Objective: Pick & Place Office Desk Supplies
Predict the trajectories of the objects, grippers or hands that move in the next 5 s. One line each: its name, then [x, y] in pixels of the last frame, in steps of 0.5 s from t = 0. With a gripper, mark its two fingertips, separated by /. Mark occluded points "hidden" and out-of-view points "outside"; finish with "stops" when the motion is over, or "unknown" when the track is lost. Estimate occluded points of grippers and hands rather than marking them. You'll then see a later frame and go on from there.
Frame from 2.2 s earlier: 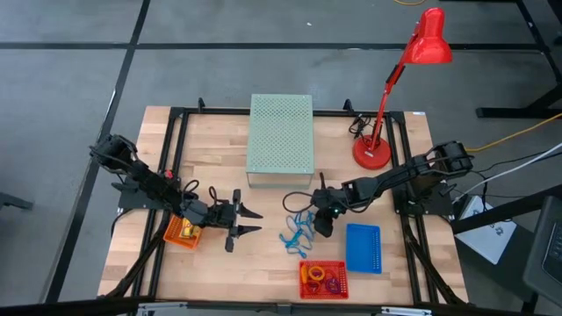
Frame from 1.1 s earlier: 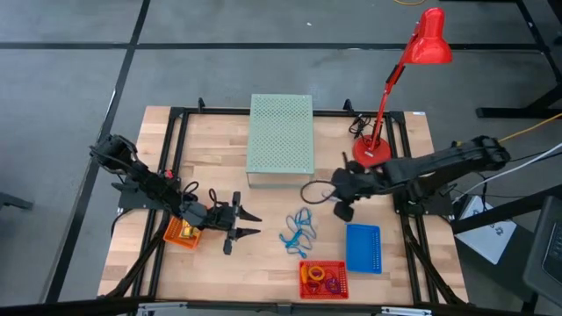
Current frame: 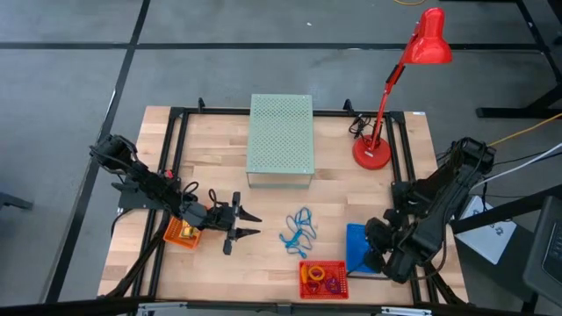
robot's right gripper: [365, 238]/[365, 238] [361, 243]/[361, 243] [361, 242]/[362, 237] [358, 247]/[360, 236] [329, 224]/[332, 214] [305, 233]/[305, 222] [292, 234]/[292, 224] [294, 234]/[294, 224] [288, 234]/[289, 225] [290, 236]/[291, 227] [290, 229]/[291, 225]

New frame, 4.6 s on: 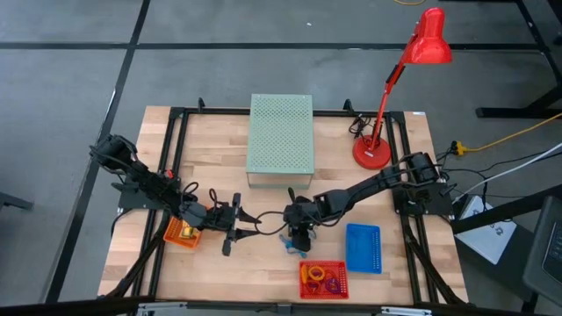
gray-blue hair tie: hidden hidden hidden hidden hidden hidden hidden hidden [340, 229] [359, 242] [361, 248]
robot's left gripper: [262, 223]/[260, 232] [262, 223]/[260, 232] [262, 223]/[260, 233] [262, 224]/[260, 233] [262, 224]/[260, 233] [262, 224]/[260, 233] [261, 225]/[260, 234] [261, 226]/[259, 236] [260, 230]/[258, 239] stops
robot's right gripper: [290, 234]/[291, 225] [290, 229]/[291, 224] [291, 224]/[291, 224] [290, 221]/[290, 217] [290, 234]/[291, 224] [289, 232]/[290, 226] [290, 227]/[290, 227] [309, 221]/[309, 221] [347, 231]/[347, 231] [359, 237]/[359, 237] [358, 248]/[358, 248]

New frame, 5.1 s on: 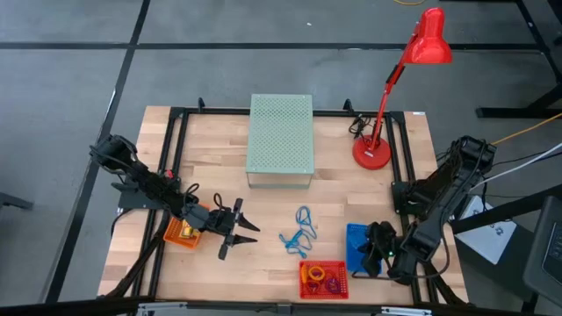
bright blue hair tie: [305, 219] [305, 219] [305, 219] [305, 219] [305, 219] [305, 219] [305, 219] [304, 219] [306, 214] [330, 217] [361, 229]
robot's right gripper: [358, 249]/[358, 249] [352, 258]/[355, 248] [325, 230]/[327, 219] [314, 217]/[314, 207] [309, 223]/[308, 213] [305, 221]/[305, 212] [305, 220]/[305, 211] [303, 219]/[303, 213] [299, 214]/[299, 214] [335, 205]/[335, 205] [358, 230]/[358, 230]

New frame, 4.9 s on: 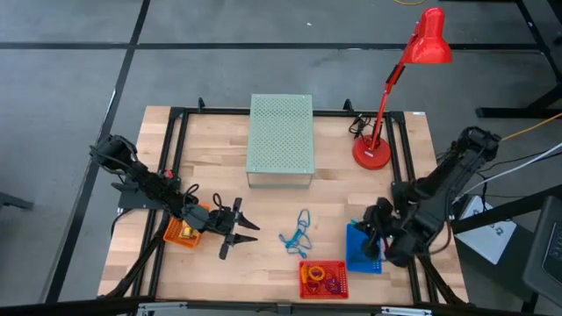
bright blue hair tie: [359, 226] [368, 241] [361, 247] [360, 248] hidden [360, 248] stops
blue hair tie: [304, 220] [304, 220] [304, 220] [304, 220] [304, 220] [304, 220] [304, 220] [304, 220] [307, 221] [321, 223] [321, 226]
robot's right gripper: [354, 226]/[354, 226] [360, 240]/[360, 240] [358, 252]/[361, 243] [355, 252]/[359, 239] [327, 235]/[329, 219] [315, 235]/[313, 222] [308, 230]/[306, 218] [308, 231]/[306, 220] [306, 226]/[306, 225] [322, 214]/[322, 214] [321, 221]/[320, 212]

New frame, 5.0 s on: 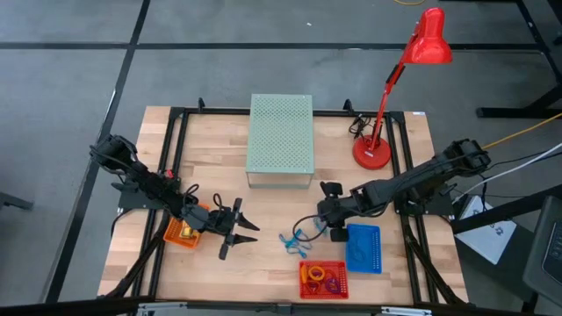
turquoise hair tie: [291, 238] [291, 238] [291, 238] [291, 238] [291, 238] [291, 238] [299, 234] [314, 227] [330, 224] [349, 235] [363, 242]
pale blue hair tie: [301, 245] [301, 245] [301, 245] [301, 245] [301, 245] [301, 244] [298, 241] [293, 236] [290, 233] stops
robot's right gripper: [321, 221]/[320, 212] [322, 227]/[321, 219] [311, 235]/[310, 227] [304, 241]/[303, 234] [305, 238]/[305, 231] [303, 240]/[303, 232] [305, 233]/[305, 233] [316, 222]/[316, 221] [334, 219]/[334, 219] [353, 233]/[353, 233] [362, 242]/[362, 242]

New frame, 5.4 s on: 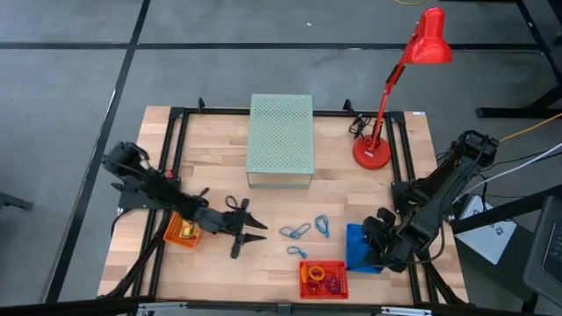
pale blue hair tie: [290, 233] [290, 233] [290, 233] [290, 233] [294, 233] [301, 232] [313, 234] [337, 239] [347, 240] [353, 240] [358, 240]
robot's left gripper: [267, 228]/[266, 237] [288, 229]/[287, 237] [288, 223]/[287, 231] [293, 225]/[293, 232] [297, 230]/[297, 230] [302, 226]/[302, 226] [316, 227]/[316, 227] [344, 237]/[344, 238] [361, 242]/[361, 242] [359, 240]/[359, 240] [363, 238]/[363, 238]
robot's right gripper: [362, 241]/[362, 240] [355, 246]/[358, 234] [352, 248]/[355, 234] [351, 247]/[354, 234] [352, 248]/[354, 234] [343, 243]/[345, 226] [346, 253]/[347, 235] [351, 252]/[351, 233] [384, 288]/[378, 267] [399, 310]/[387, 290] [389, 303]/[378, 282]

